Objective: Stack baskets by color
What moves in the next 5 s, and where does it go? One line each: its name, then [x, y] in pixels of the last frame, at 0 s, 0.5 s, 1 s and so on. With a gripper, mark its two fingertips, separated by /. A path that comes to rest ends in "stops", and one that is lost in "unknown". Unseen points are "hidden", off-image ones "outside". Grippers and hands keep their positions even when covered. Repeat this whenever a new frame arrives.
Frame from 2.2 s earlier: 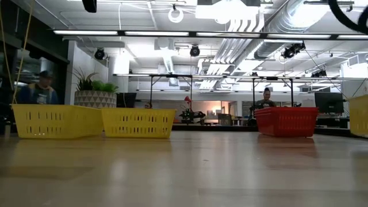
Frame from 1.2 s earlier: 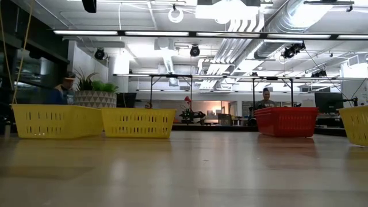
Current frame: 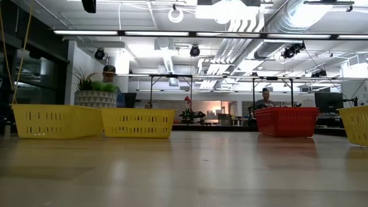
black plastic basket: hidden [216, 17] [153, 63] [142, 98] [151, 108] [154, 120] stops
robot's left gripper: outside outside outside outside outside outside outside outside outside [129, 17]/[130, 6] [50, 95]/[61, 94]
robot's right gripper: outside [221, 32]/[221, 32] [165, 69]/[165, 69] [161, 101]/[161, 101] [170, 108]/[170, 108] [171, 105]/[178, 108] [206, 78]/[214, 81] [231, 21]/[234, 37] outside/[236, 11] outside/[237, 13] [239, 3]/[238, 19]

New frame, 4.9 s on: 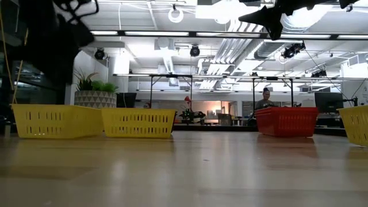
yellow plastic basket: [59, 121] [59, 121] [57, 121] [70, 96] [95, 82] [122, 86] [148, 90] [147, 95] [143, 100] [143, 106] [143, 106]
robot's left gripper: [61, 87]/[71, 85] [42, 109]/[55, 110] [47, 112]/[49, 112] [61, 93]/[61, 93] [108, 37]/[108, 37] [162, 60]/[162, 60] [161, 70]/[161, 70] [152, 72]/[152, 72] [154, 79]/[154, 79] [155, 78]/[154, 74] [182, 36]/[183, 28]

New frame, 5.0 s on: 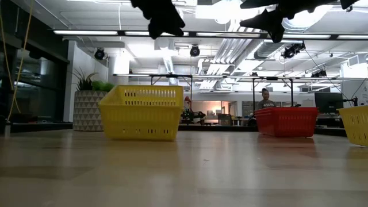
yellow plastic basket: [143, 106] [143, 106] [141, 116] stops
yellow plastic basket: [361, 125] [361, 125] [361, 125] [361, 125] [361, 125] [361, 125] [361, 125] [361, 125] [361, 125] [357, 115] [350, 97]
robot's left gripper: [182, 36]/[183, 28] [159, 58]/[160, 58] [159, 90]/[159, 90] [169, 38]/[169, 38] outside outside outside outside stops
robot's right gripper: [239, 8]/[239, 24] [240, 10]/[240, 25] [240, 10]/[240, 25] [239, 7]/[239, 22] outside/[236, 14] outside/[253, 1] outside outside outside outside outside

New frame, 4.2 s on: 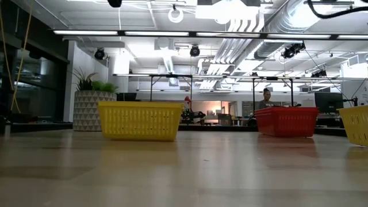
yellow plastic basket: [361, 125] [354, 108] [347, 90] [340, 72] [306, 31] [263, 14] [208, 31] [161, 47] [145, 55] [144, 66] [143, 77]
robot's right gripper: outside outside outside outside [299, 29]/[299, 29] [278, 20]/[278, 20] [219, 36]/[219, 36] [166, 52]/[166, 52] [154, 57]/[154, 57] [150, 56]/[150, 56] [147, 78]/[147, 78]

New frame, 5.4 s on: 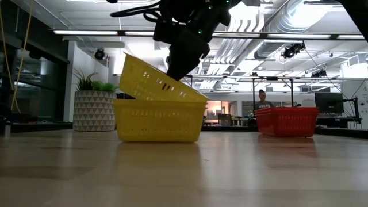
yellow plastic basket: [160, 118] [162, 118] [164, 119] [167, 119] [181, 119] stops
yellow plastic basket: [159, 123] [162, 123] [164, 123] [167, 124] [181, 124] stops
yellow plastic basket: [161, 87] [173, 71] [178, 70] [171, 88] [184, 99] [182, 114] stops
robot's left gripper: outside outside outside outside outside outside outside outside outside outside [97, 4]/[97, 4]
robot's right gripper: [163, 89]/[163, 89] [166, 76]/[166, 76] [159, 69]/[159, 69] [165, 85]/[165, 85] [176, 93]/[176, 93] [180, 79]/[174, 82] [238, 82]/[234, 86] [217, 21]/[217, 22] outside outside outside

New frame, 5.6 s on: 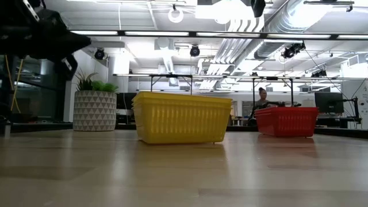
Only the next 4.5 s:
robot's right gripper: outside outside outside [293, 16]/[293, 16] [292, 48]/[292, 48] stops

